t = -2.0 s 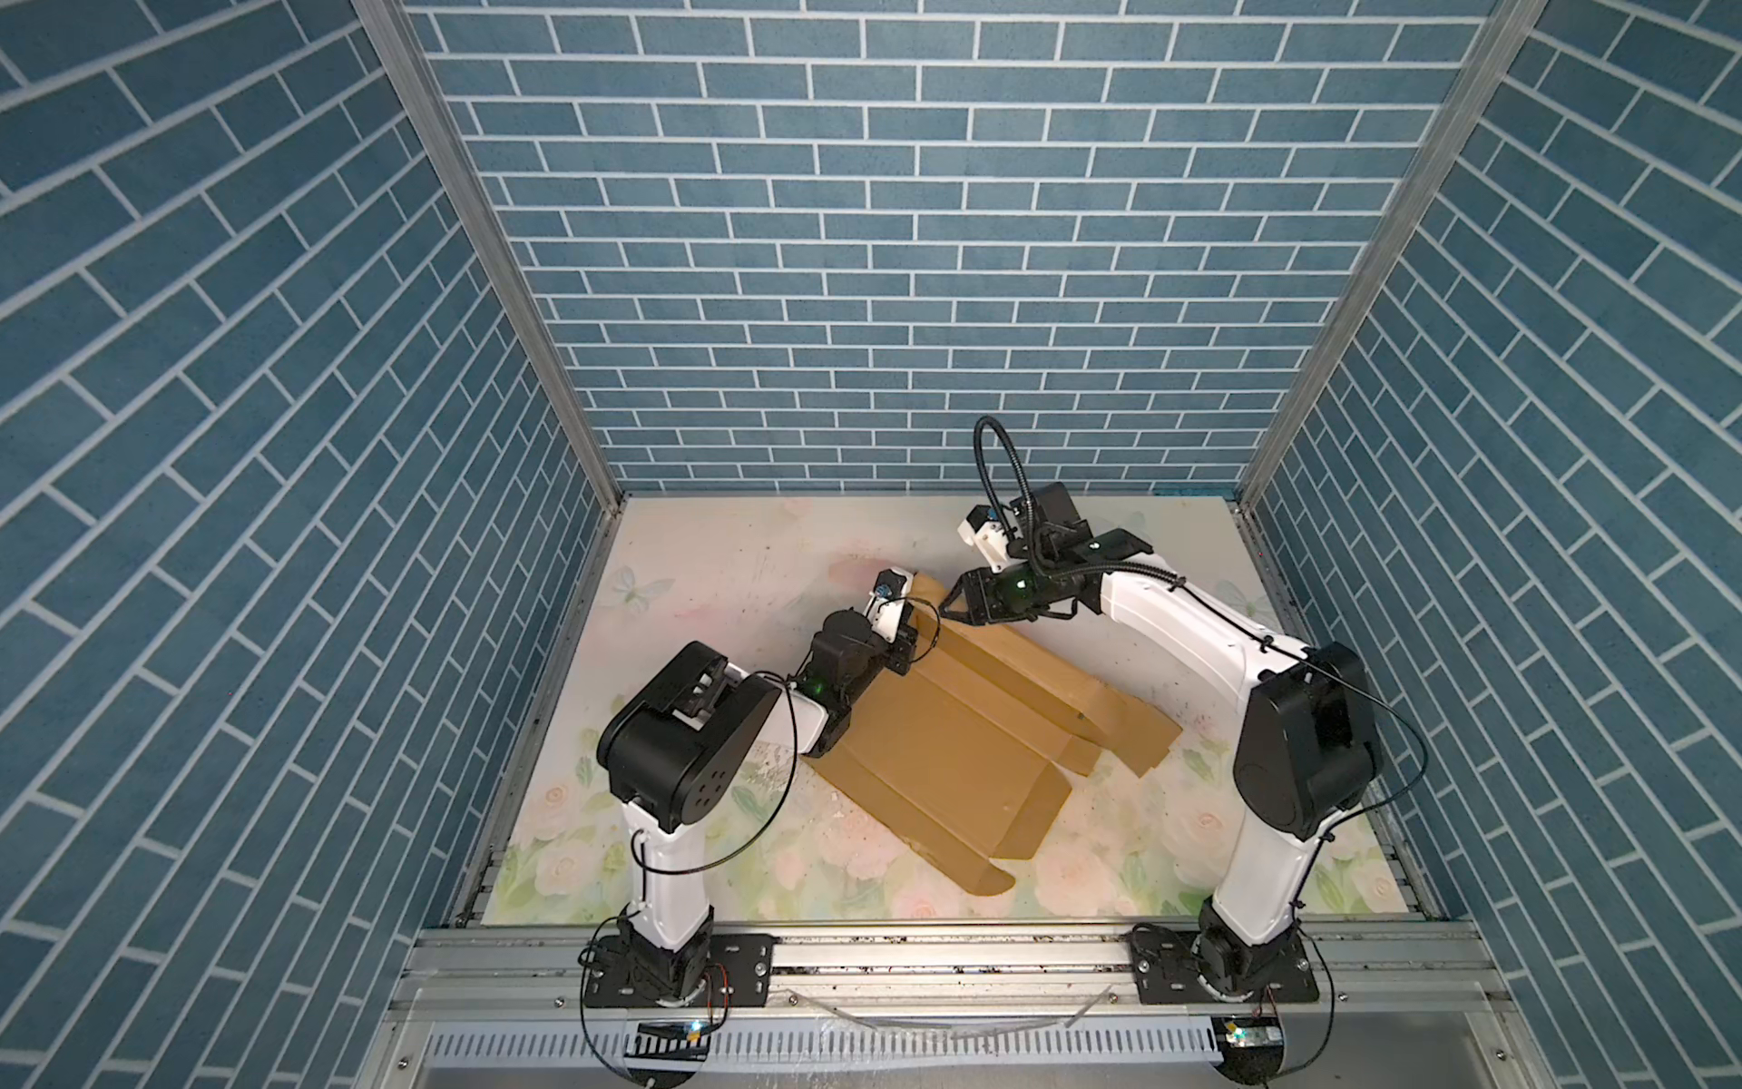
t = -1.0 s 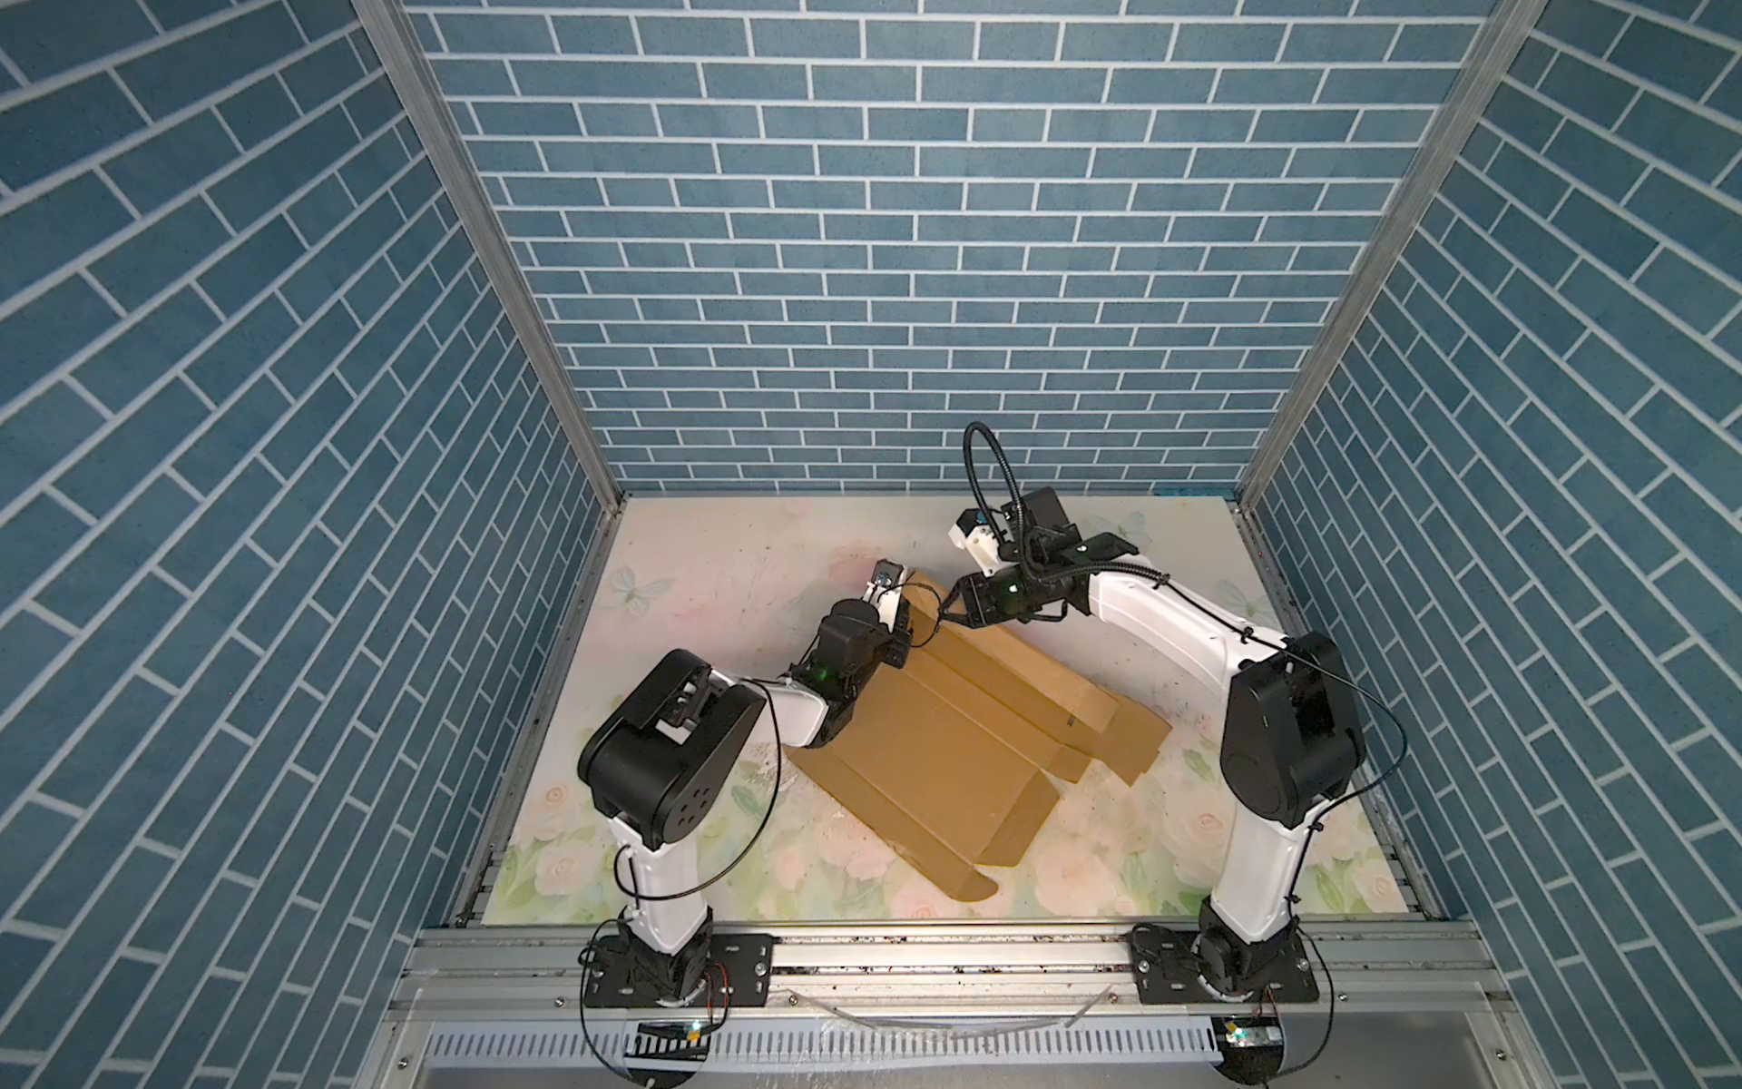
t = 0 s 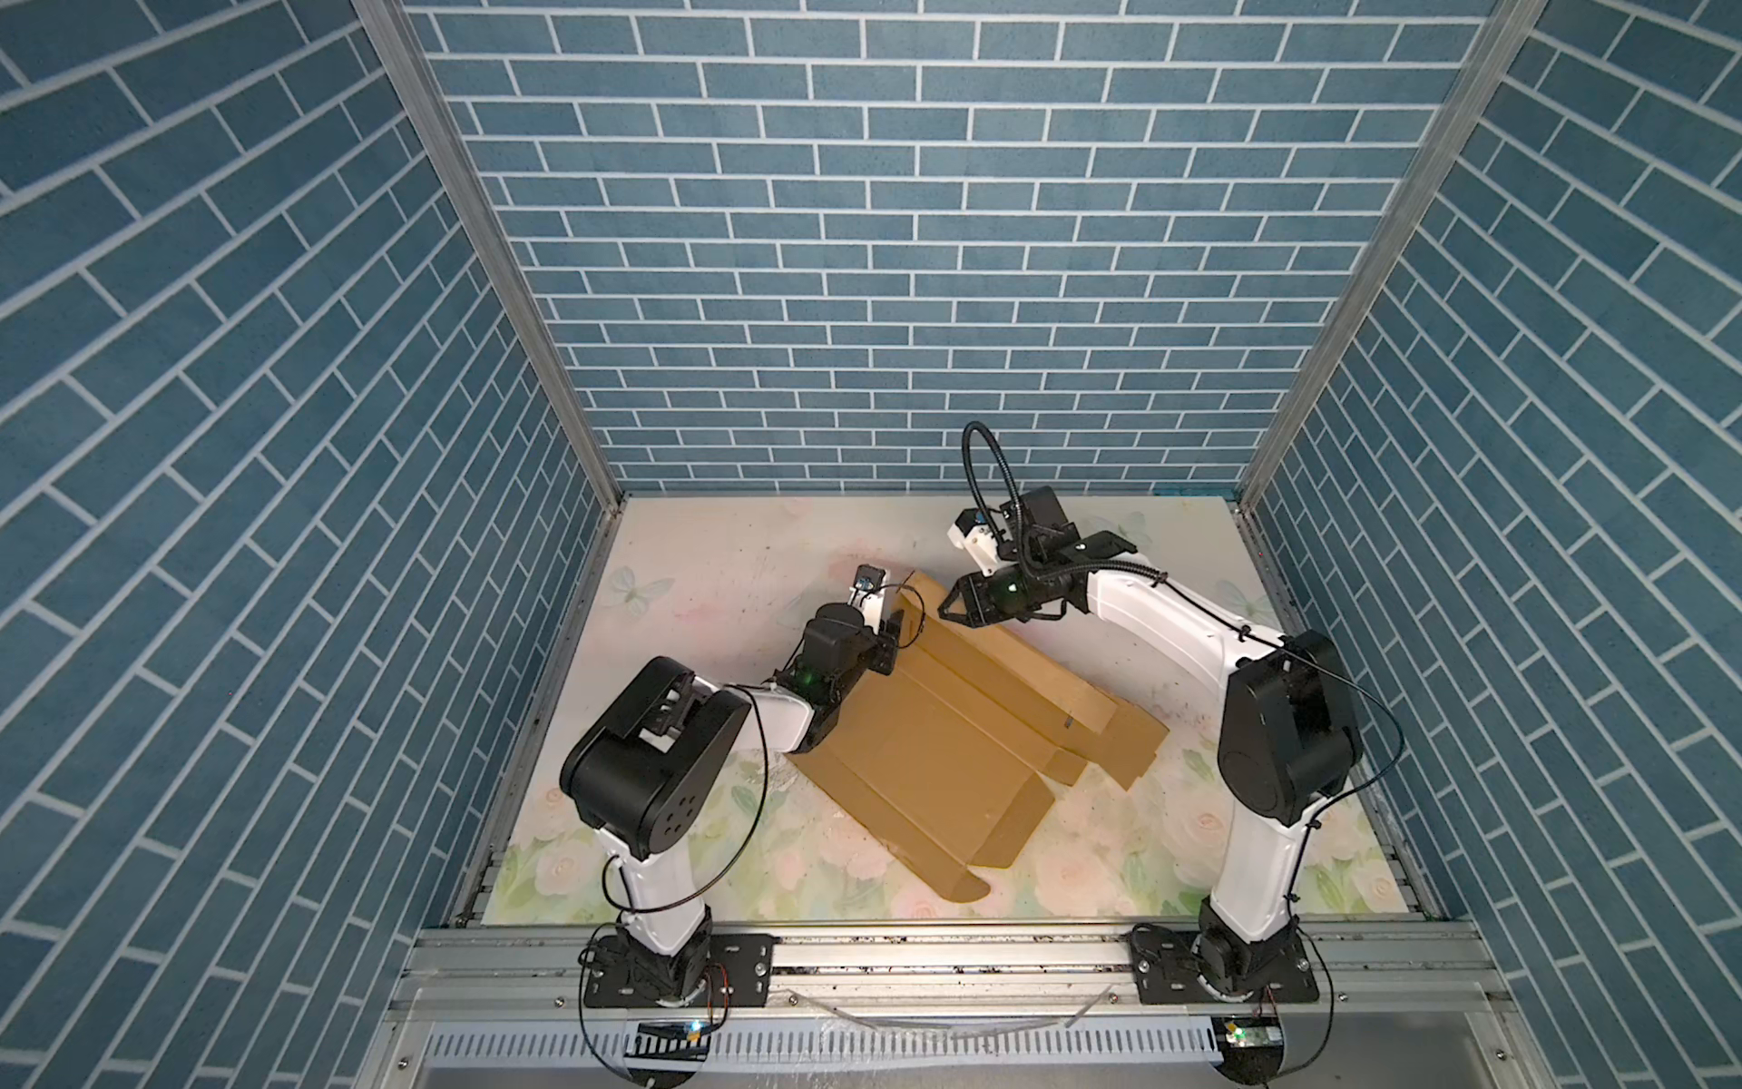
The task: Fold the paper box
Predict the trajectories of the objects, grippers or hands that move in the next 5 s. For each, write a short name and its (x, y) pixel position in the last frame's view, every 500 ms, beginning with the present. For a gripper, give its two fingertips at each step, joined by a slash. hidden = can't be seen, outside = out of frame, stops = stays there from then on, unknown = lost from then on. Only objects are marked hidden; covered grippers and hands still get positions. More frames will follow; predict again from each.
robot's left gripper: (871, 603)/(900, 613) (883, 620)/(907, 625) (902, 623)/(904, 623) (881, 623)/(900, 626) (897, 591)/(912, 596) (901, 600)/(903, 600) (881, 610)/(883, 611) (856, 615)/(859, 616) (852, 615)/(855, 616) stops
robot's right gripper: (940, 615)/(955, 611) (941, 615)/(956, 611) (944, 614)/(959, 610) (942, 616)/(956, 613) (942, 617)/(955, 613) (933, 623)/(953, 619) (934, 628)/(957, 625) (980, 599)/(1012, 586) (1004, 662)/(1028, 619) (999, 640)/(1009, 615) (995, 650)/(1024, 608)

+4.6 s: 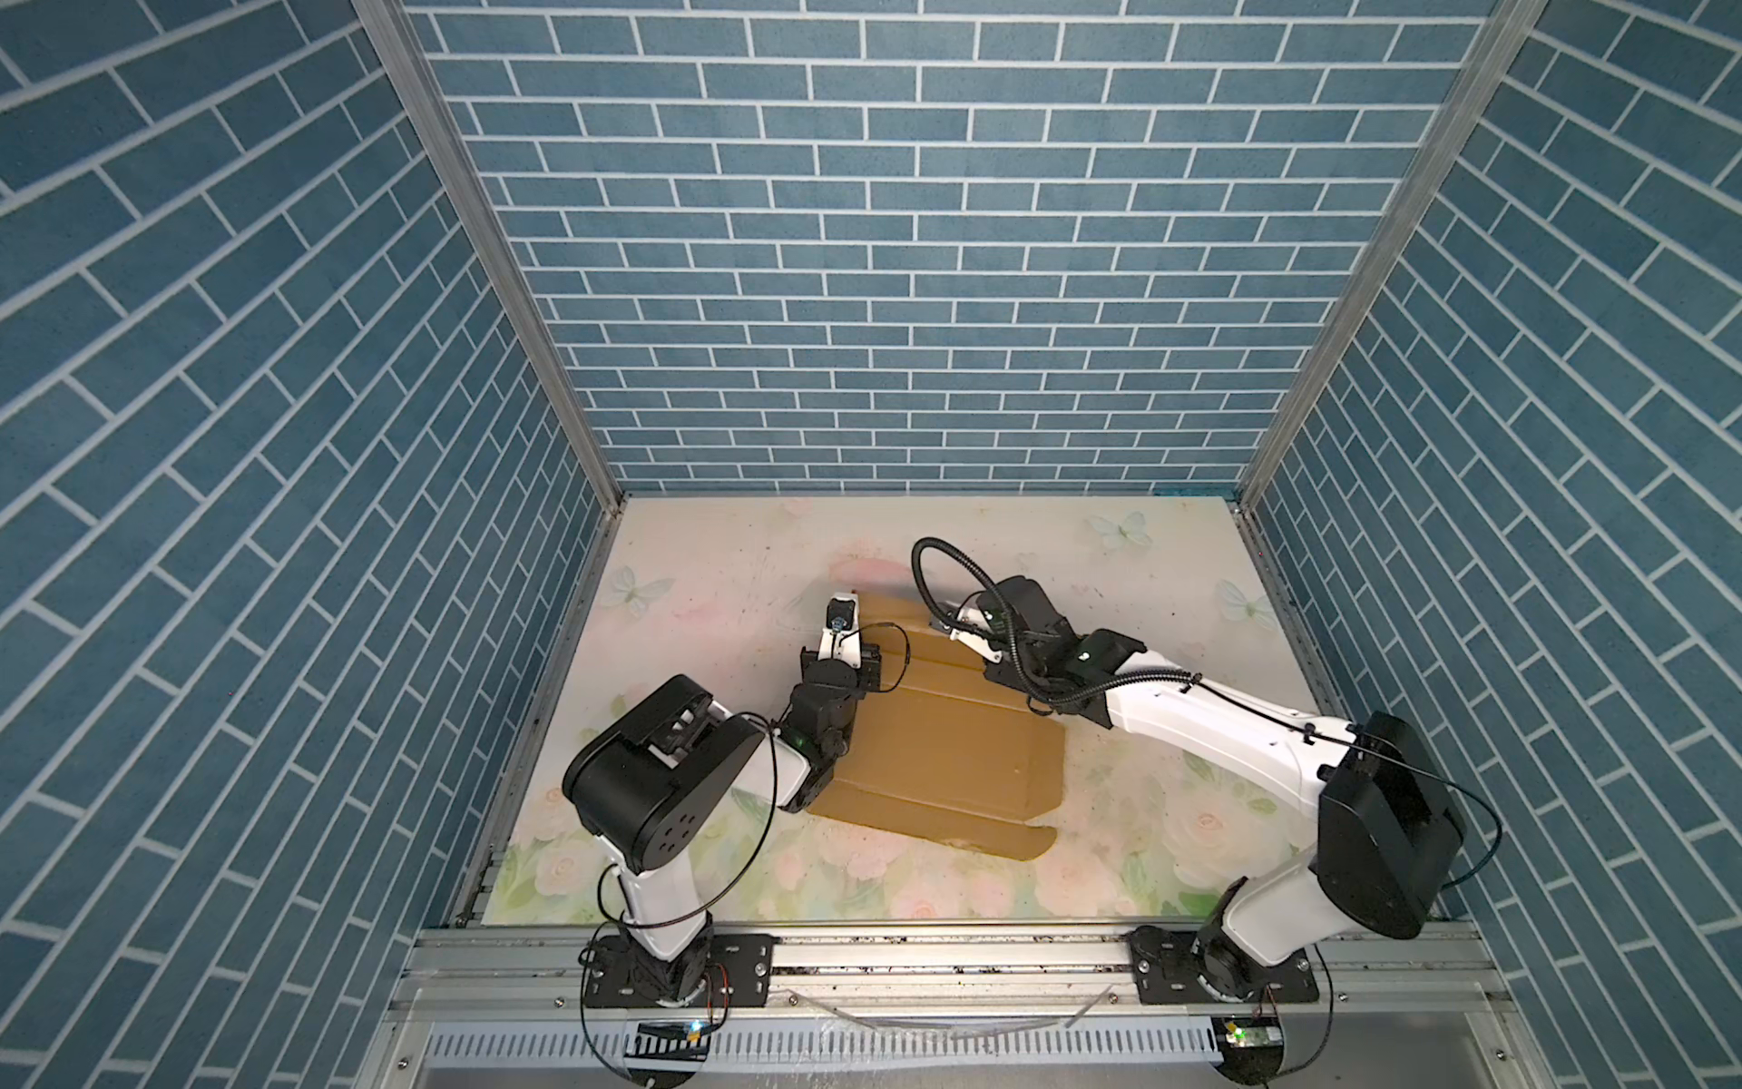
robot's right gripper: (999, 639)/(1008, 616) (1038, 607)/(1078, 582) (1041, 619)/(1074, 632) (1018, 615)/(1049, 629) (1015, 618)/(1031, 626) (1014, 618)/(1032, 627) (1071, 631)/(1093, 642) (1073, 688)/(1079, 693) (1066, 678)/(1070, 681) (1046, 676)/(1049, 678) (1024, 676)/(1027, 678)

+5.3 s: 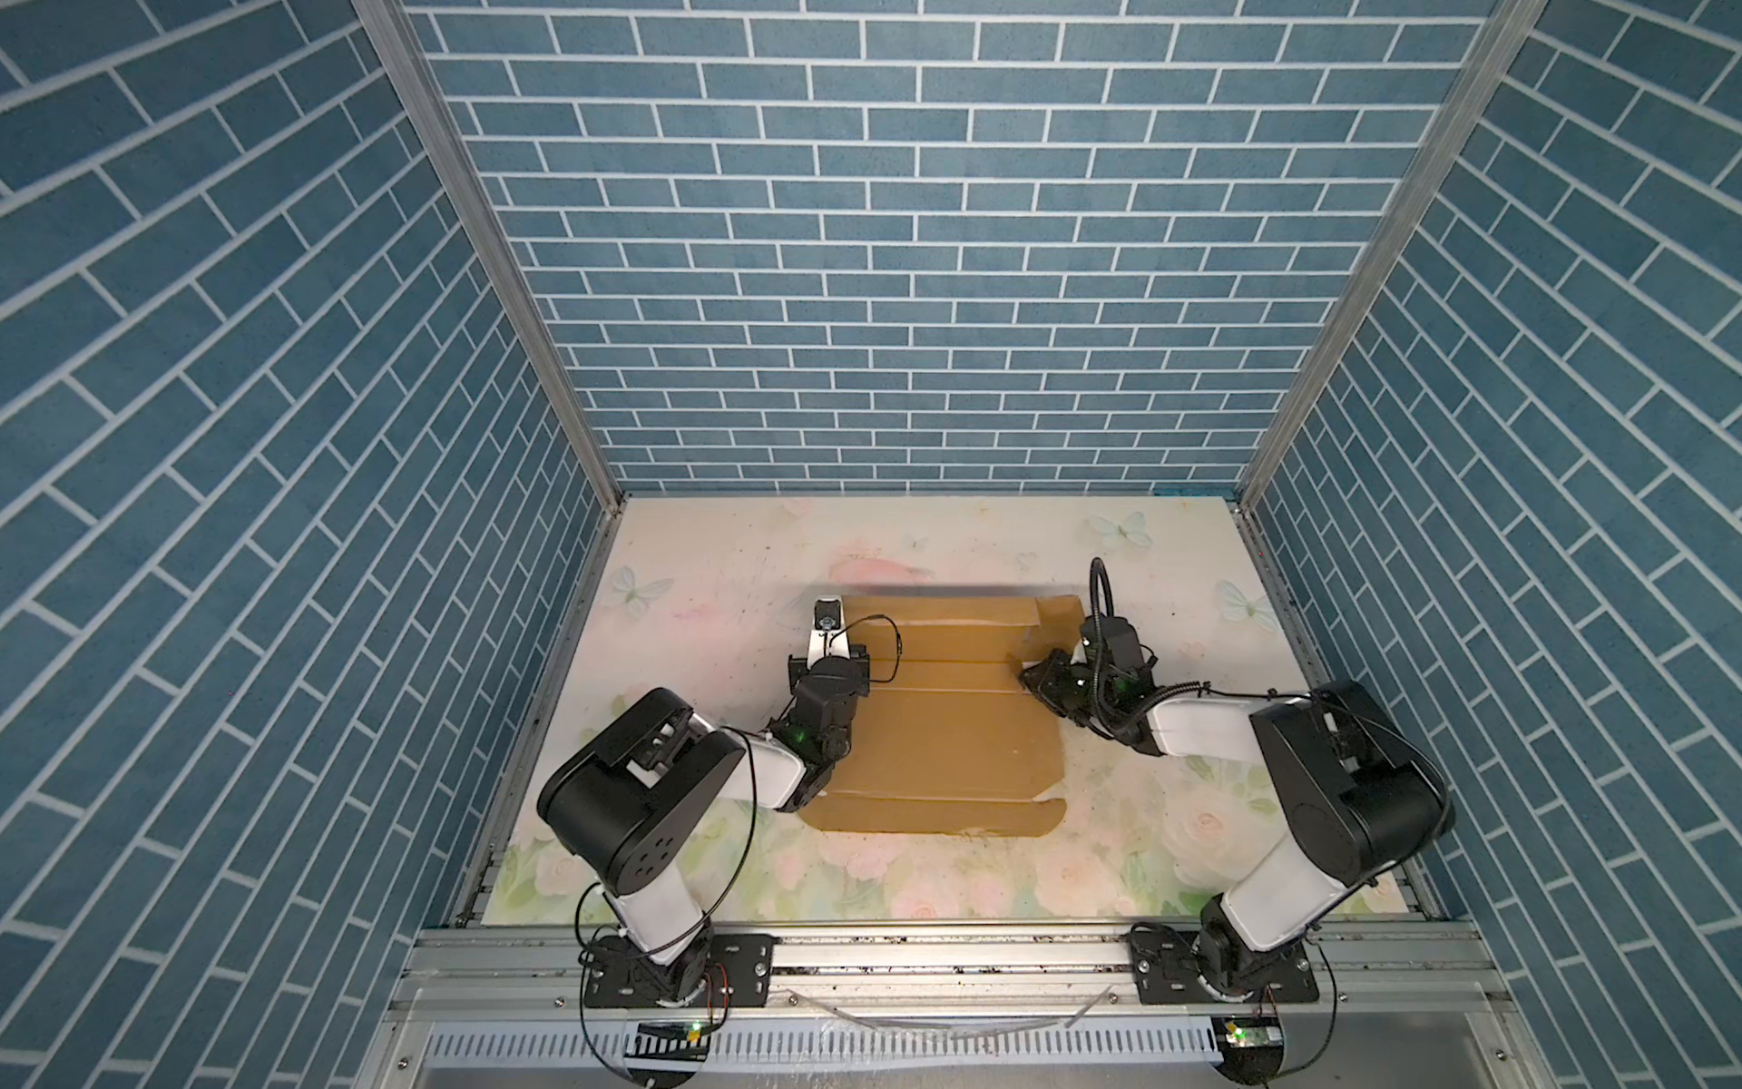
robot's right gripper: (1023, 673)/(1029, 679) (1086, 651)/(1103, 662) (1080, 594)/(1108, 608) (1069, 633)/(1092, 635) (1080, 640)/(1084, 640) (1051, 648)/(1053, 648) (1046, 631)/(1053, 631) (1072, 637)/(1100, 637) (1030, 726)/(1037, 728) (1028, 723)/(1033, 723) (1046, 669)/(1064, 671)

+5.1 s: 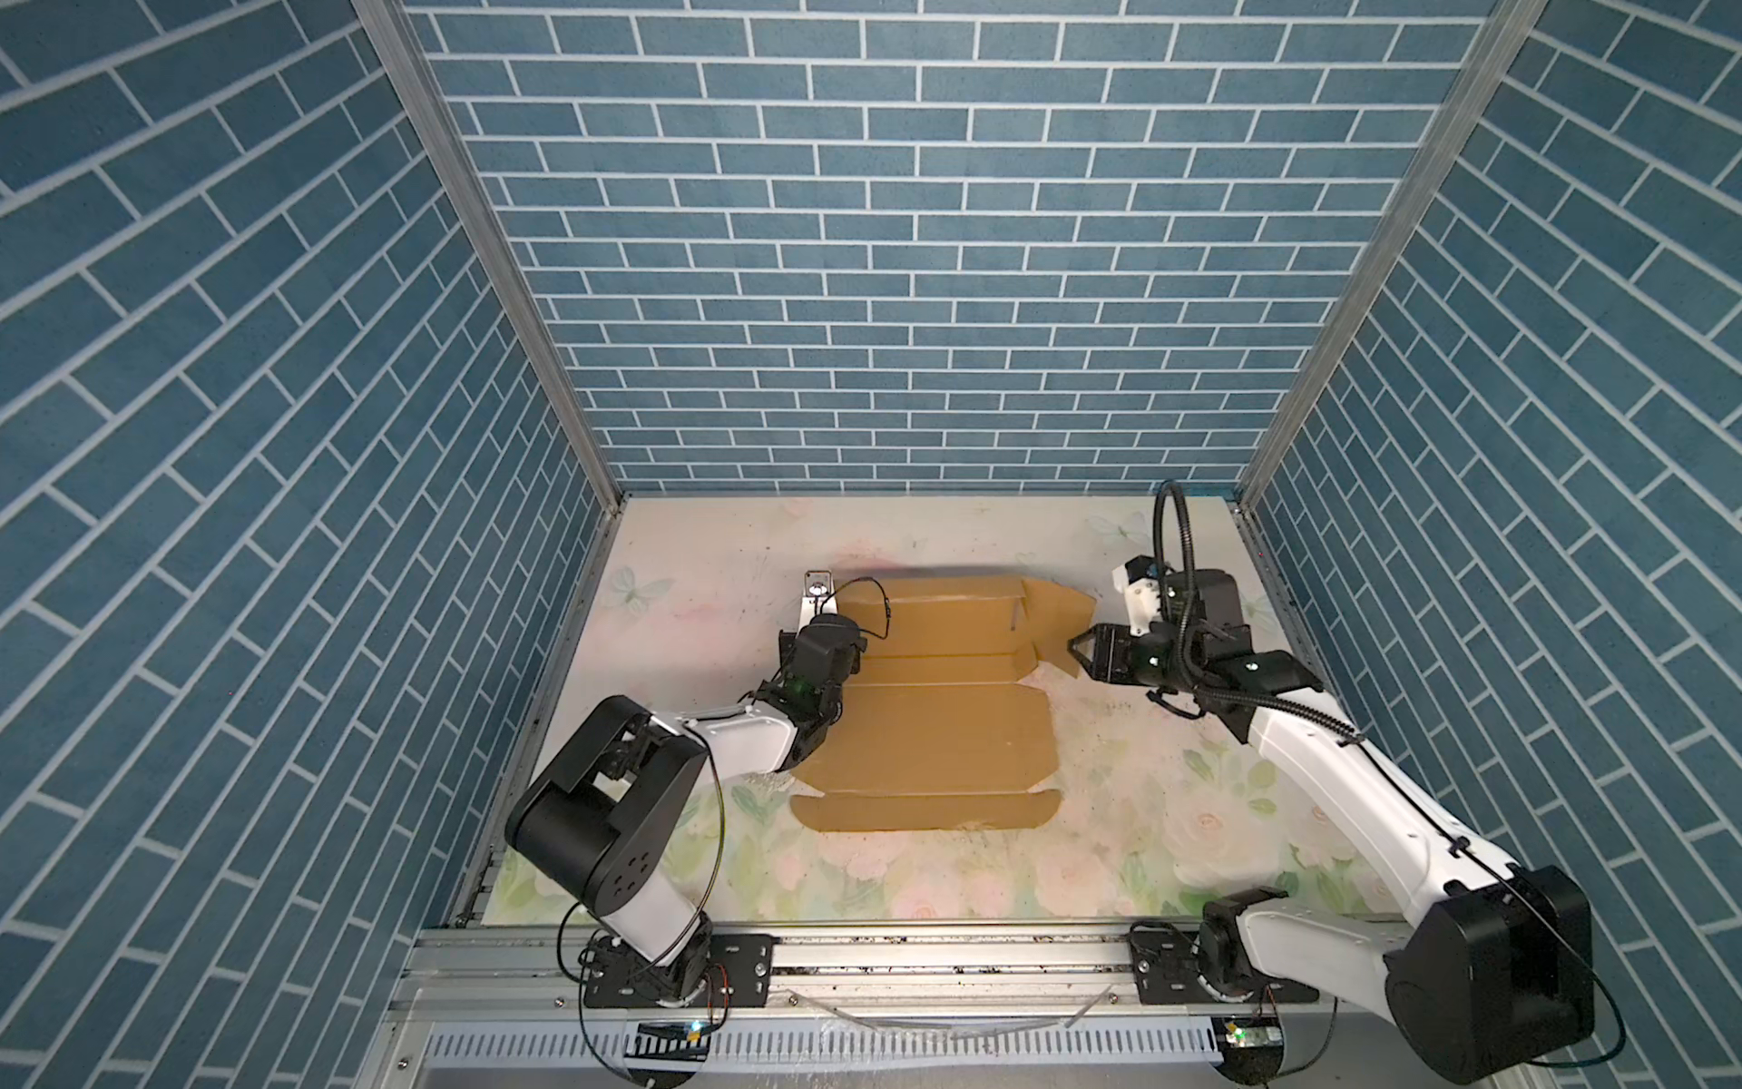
robot's right gripper: (1067, 647)/(1093, 649) (1066, 646)/(1105, 639) (1056, 637)/(1066, 633) (1045, 623)/(1047, 623) (1019, 614)/(1020, 614) (1007, 626)/(1021, 626) (1011, 620)/(1033, 623) (1007, 600)/(1025, 613) (1010, 605)/(1025, 615) (1043, 580)/(1057, 595) (1072, 619)/(1096, 626)

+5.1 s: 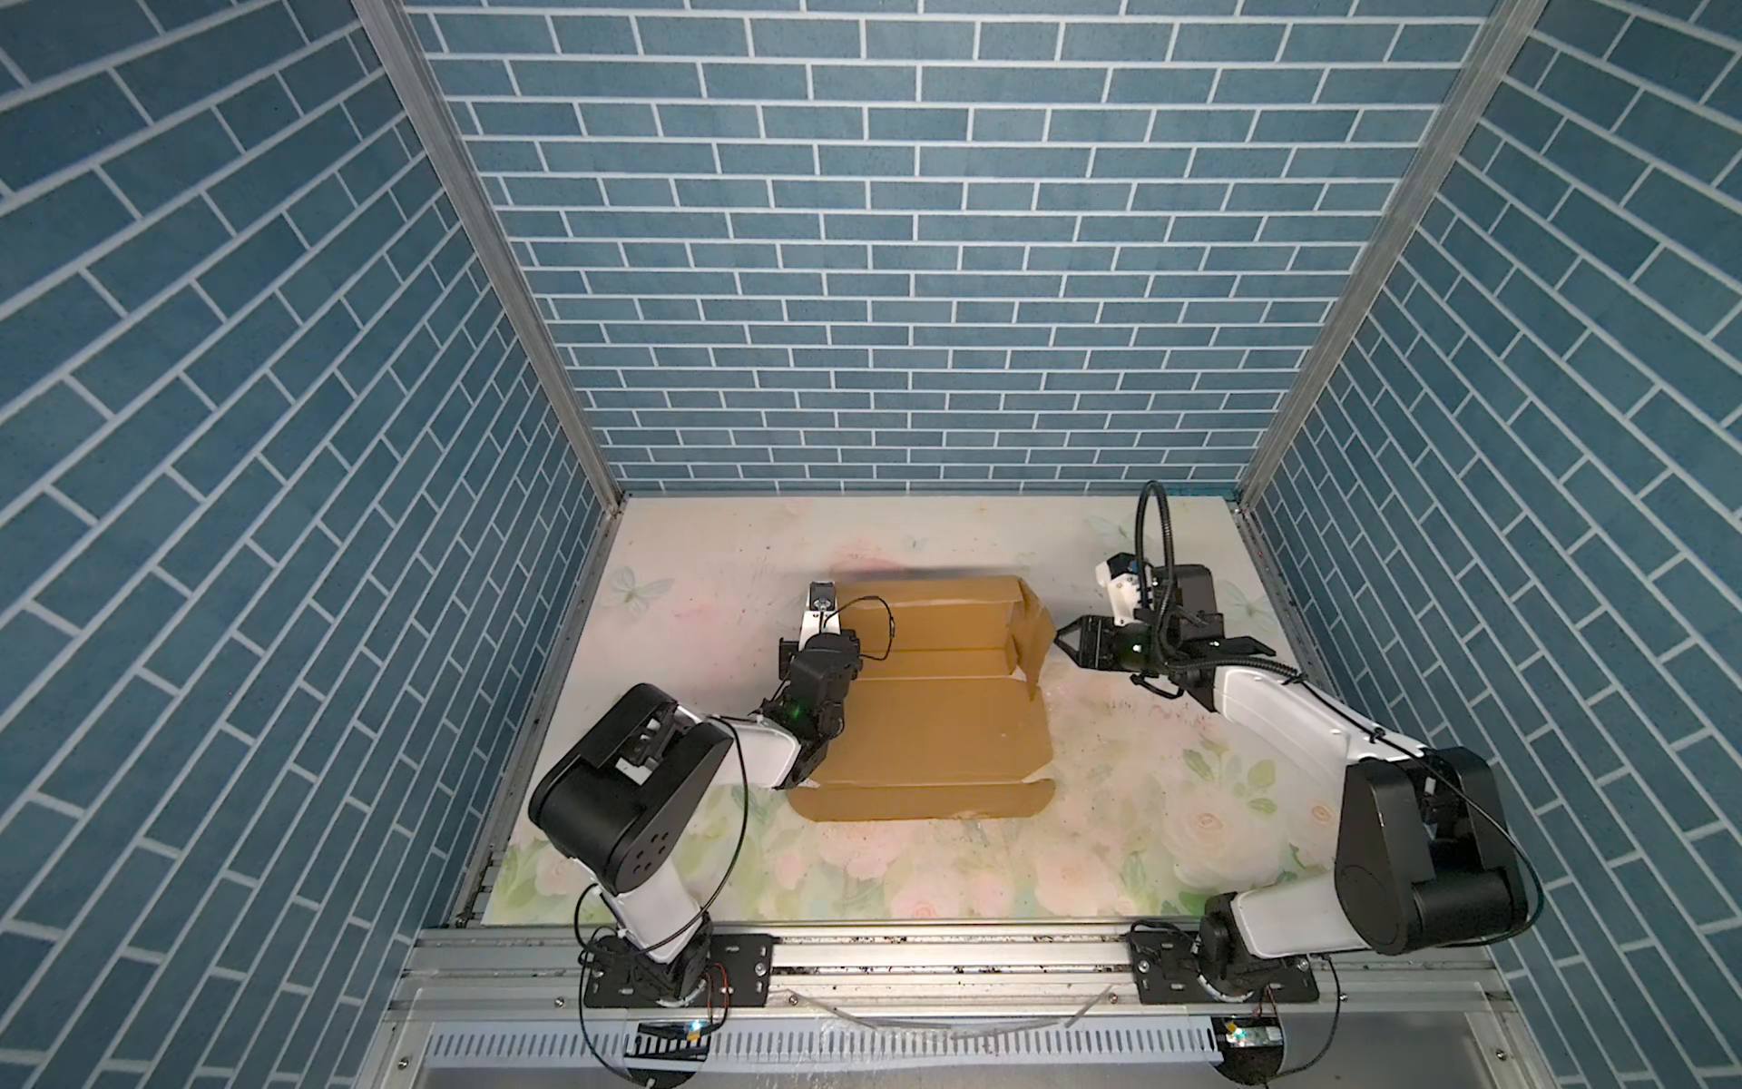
robot's right gripper: (1058, 635)/(1084, 638) (1031, 654)/(1054, 648) (1013, 647)/(1036, 636) (1009, 613)/(1029, 602) (1020, 602)/(1026, 599) (1022, 595)/(1028, 594) (1011, 624)/(1028, 617) (1028, 617)/(1035, 615) (1032, 625)/(1039, 624) (1035, 624)/(1076, 619) (1057, 609)/(1092, 616)

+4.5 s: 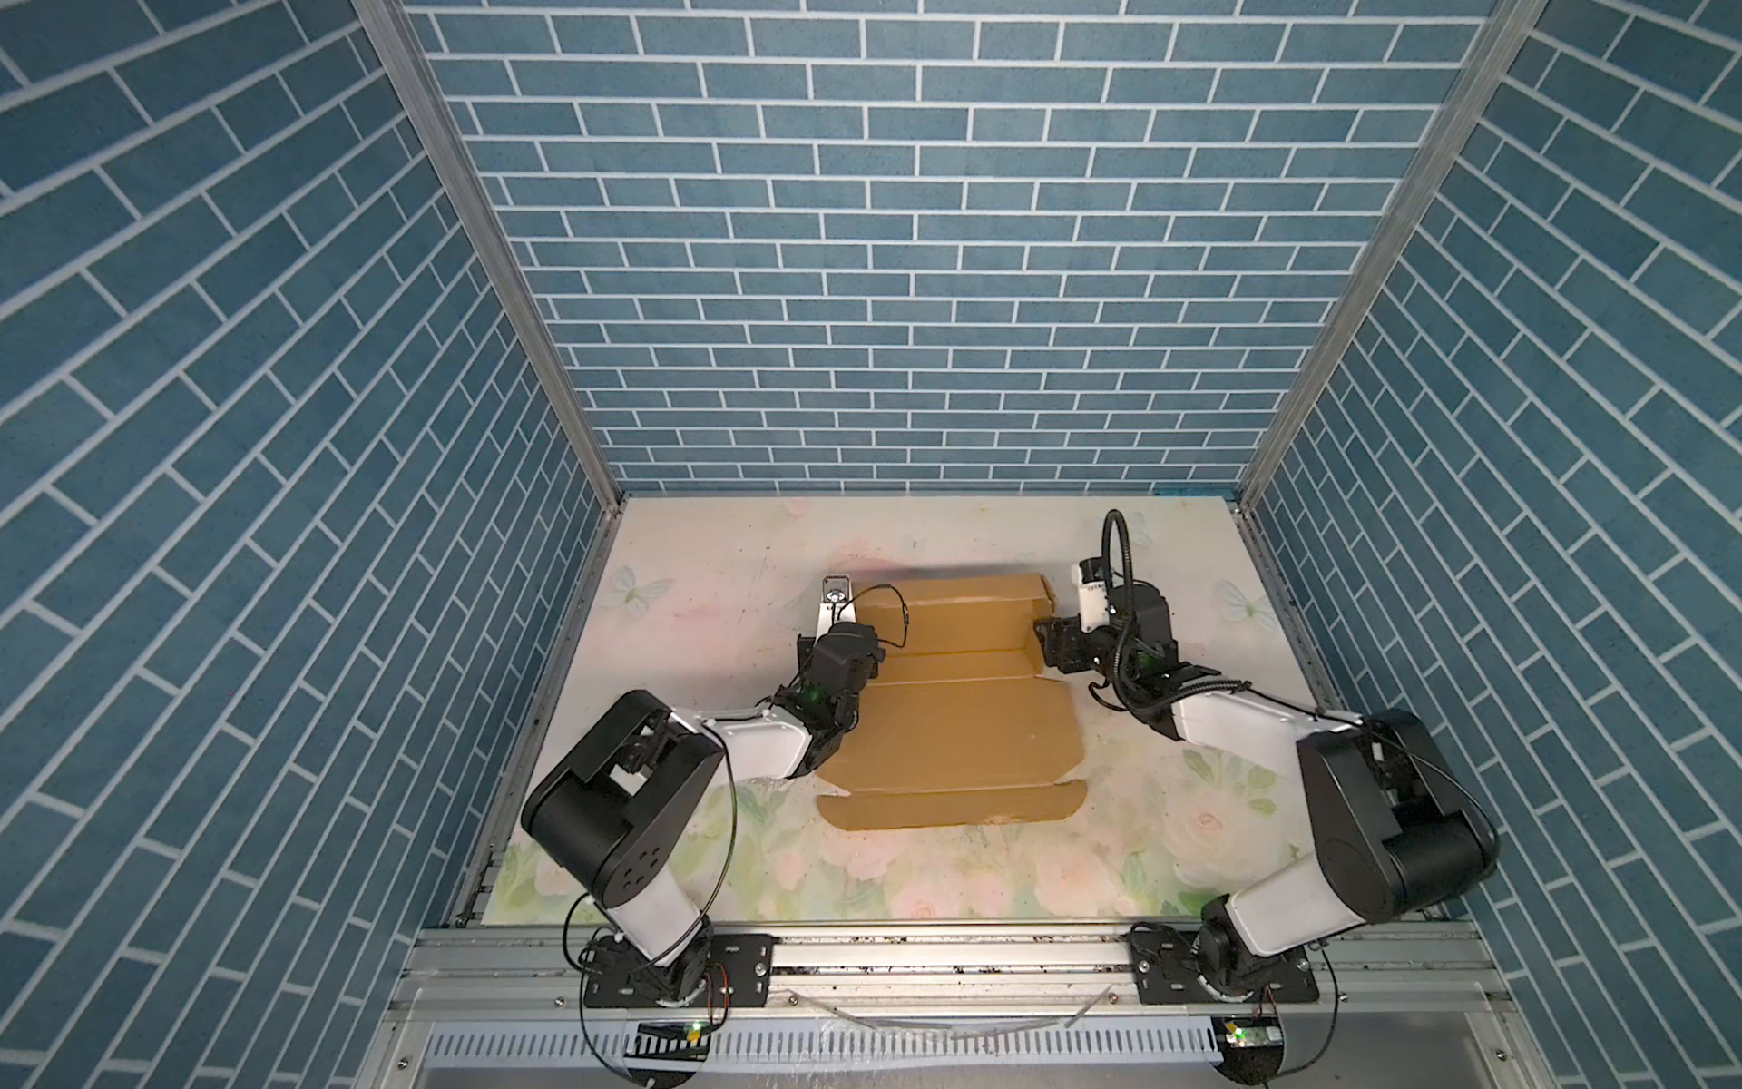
brown cardboard box: (950, 700) (946, 682) (943, 663) (939, 645) (942, 640) (939, 632) (936, 632) (933, 632) (926, 634) (915, 641) (903, 648)
robot's left gripper: (838, 616)/(841, 616) (833, 619)/(836, 618) (796, 637)/(798, 636) (794, 663)/(796, 661) (806, 675)/(807, 672) (817, 680)/(820, 674) (812, 677)/(823, 649) (747, 644)/(773, 612) (734, 601)/(774, 584) (744, 610)/(782, 593) (739, 624)/(776, 607)
robot's right gripper: (1035, 624)/(1076, 619) (1057, 609)/(1092, 616) (1096, 608)/(1134, 621) (1047, 632)/(1087, 649) (1004, 647)/(1034, 657) (1002, 640)/(1014, 643) (1007, 632)/(1009, 633) (1012, 599)/(1014, 599) (997, 602)/(998, 601) (967, 582)/(981, 573) (943, 568)/(964, 553)

